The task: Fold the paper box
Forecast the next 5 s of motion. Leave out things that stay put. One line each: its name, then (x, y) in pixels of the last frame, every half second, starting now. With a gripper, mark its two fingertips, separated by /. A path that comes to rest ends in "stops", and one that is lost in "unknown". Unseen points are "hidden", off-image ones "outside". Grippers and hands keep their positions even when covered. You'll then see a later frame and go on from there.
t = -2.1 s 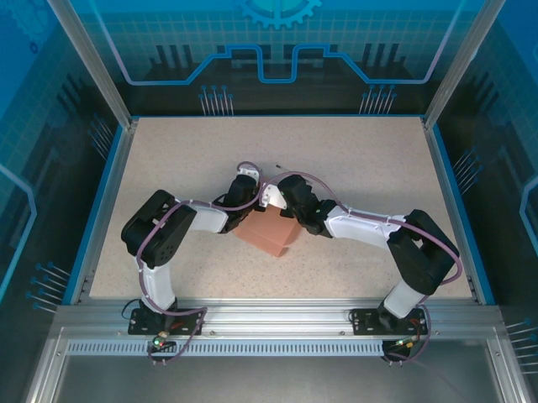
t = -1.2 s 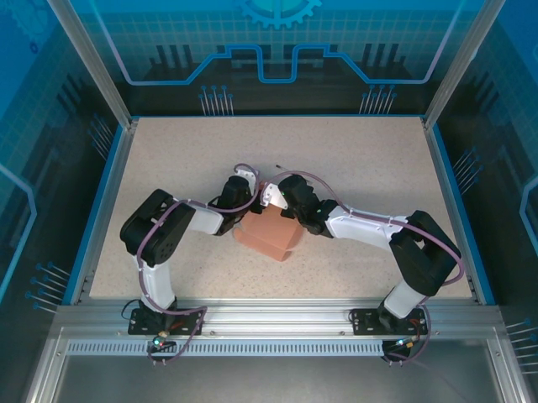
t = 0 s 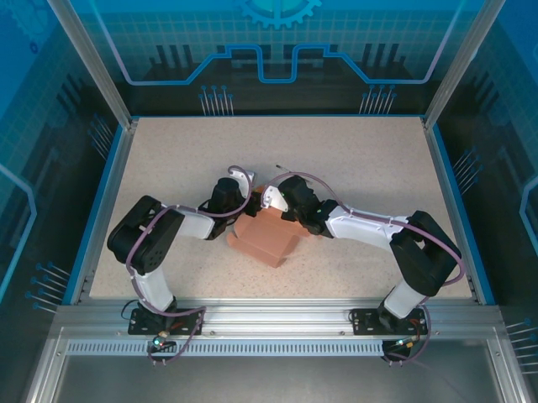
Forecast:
orange paper box: (270, 225) (271, 224) (272, 225) (273, 225) (275, 230) (277, 233) (277, 236) (277, 237) (277, 235) (275, 232) (272, 229)
robot's left gripper: (256, 192)/(263, 194) (261, 194)/(262, 194) (257, 191)/(258, 191) (255, 192)/(256, 193) (261, 194)/(263, 195) (265, 201)/(267, 202) (266, 201)/(269, 202) (266, 201)/(269, 203) (266, 201)/(270, 203) (267, 201)/(268, 202) (260, 199)/(261, 200)
robot's right gripper: (288, 195)/(288, 195) (288, 194)/(288, 194) (285, 198)/(290, 187) (299, 181)/(312, 170) (289, 185)/(300, 179) (274, 184)/(283, 179) (265, 191)/(274, 186) (264, 192)/(273, 188) (263, 192)/(272, 187) (265, 191)/(274, 186) (282, 177)/(293, 170)

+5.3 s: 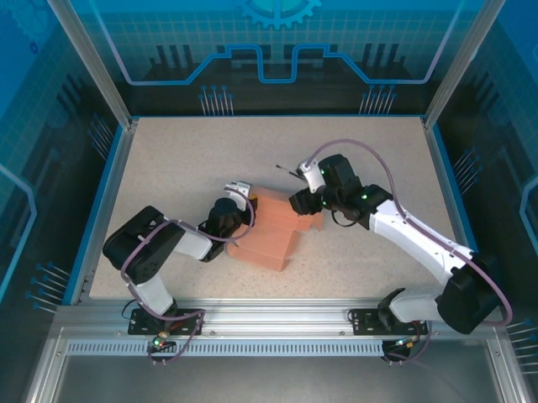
robot's right gripper: (293, 199)/(306, 190) (296, 207)/(307, 199) (294, 198)/(298, 196) (289, 194)/(294, 193) (298, 207)/(311, 203) (307, 220)/(321, 218) (303, 214)/(315, 215) (302, 212)/(310, 212) (295, 210)/(302, 209) (291, 212)/(298, 211) (295, 212)/(307, 210)

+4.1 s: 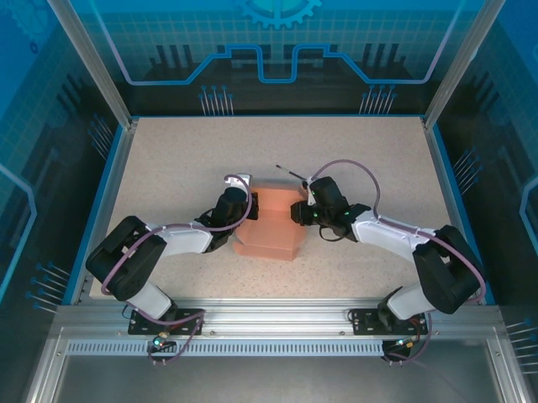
robot's right gripper: (293, 211)/(300, 210) (291, 212)/(299, 211) (298, 216)/(310, 215) (295, 233)/(306, 234) (296, 233)/(298, 233) (299, 227)/(299, 227) (302, 224)/(304, 225) (316, 214)/(328, 214) (322, 205)/(338, 202) (316, 199)/(331, 194) (335, 188)/(349, 186)

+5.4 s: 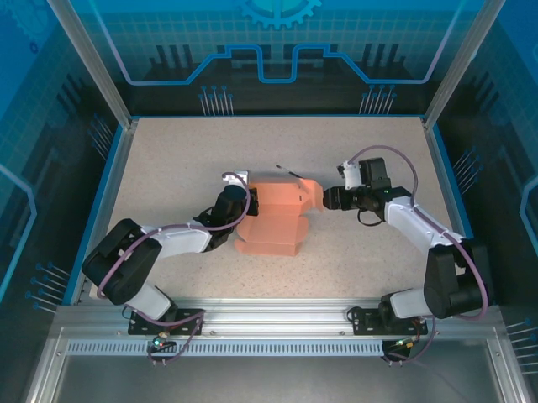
robot's right gripper: (324, 198)/(336, 197) (311, 201)/(323, 199) (307, 202)/(317, 199) (302, 203)/(311, 199) (295, 200)/(302, 196) (294, 198)/(302, 194) (297, 192)/(304, 190) (299, 190)/(304, 187) (302, 186)/(306, 185) (297, 189)/(306, 184) (291, 191)/(307, 183)

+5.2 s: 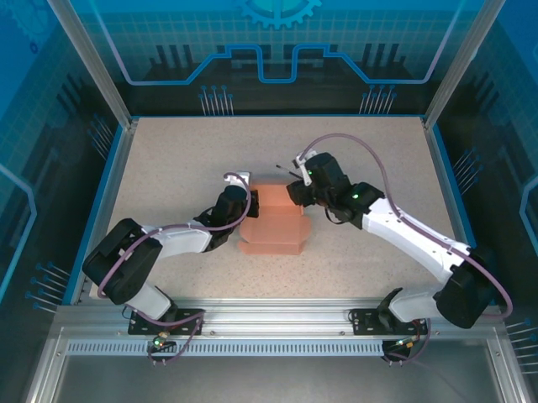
orange paper box: (275, 218) (280, 226) (286, 233) (285, 233) (283, 229) (280, 222) (270, 217) (269, 215) (268, 212) (270, 212) (272, 212)
robot's left gripper: (252, 191)/(253, 191) (265, 200)/(266, 200) (270, 200)/(272, 201) (270, 200)/(272, 201) (269, 201)/(271, 201) (268, 191)/(269, 192) (264, 192)/(265, 193) (256, 199)/(257, 200) (260, 200)/(261, 201) (262, 201)/(263, 202) (260, 194)/(268, 202)
robot's right gripper: (294, 186)/(310, 178) (311, 187)/(326, 183) (311, 203)/(324, 199) (310, 204)/(323, 201) (312, 201)/(326, 198) (318, 189)/(333, 185) (320, 188)/(336, 184) (319, 195)/(334, 191) (318, 199)/(333, 195) (318, 203)/(333, 199) (318, 205)/(333, 200)

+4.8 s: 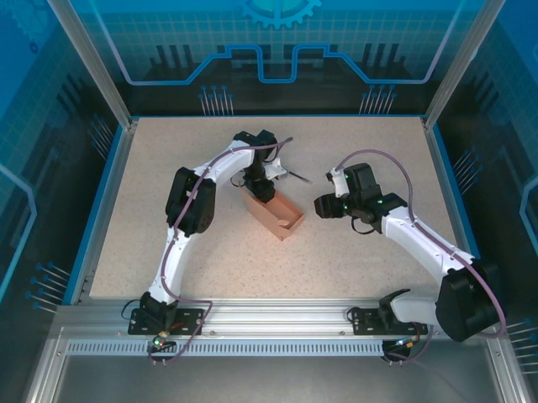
orange paper box: (272, 212) (272, 212) (272, 212) (264, 214) (260, 215) (263, 214) (271, 211) (275, 211) (274, 211) (270, 212) (266, 212)
robot's left gripper: (261, 197)/(266, 202) (263, 182)/(273, 192) (230, 148)/(248, 154) (193, 197)/(208, 191) (215, 219)/(227, 214) (231, 206)/(242, 201) (264, 191)/(275, 189) (247, 179)/(258, 175) (242, 180)/(254, 177) (241, 183)/(253, 180) (240, 185)/(252, 181)
robot's right gripper: (318, 204)/(333, 200) (311, 209)/(326, 206) (290, 209)/(303, 206) (282, 226)/(293, 224) (276, 222)/(287, 220) (294, 208)/(306, 206) (300, 206)/(313, 200) (302, 212)/(311, 207) (301, 213)/(305, 211) (299, 216)/(301, 215) (295, 217)/(297, 216)

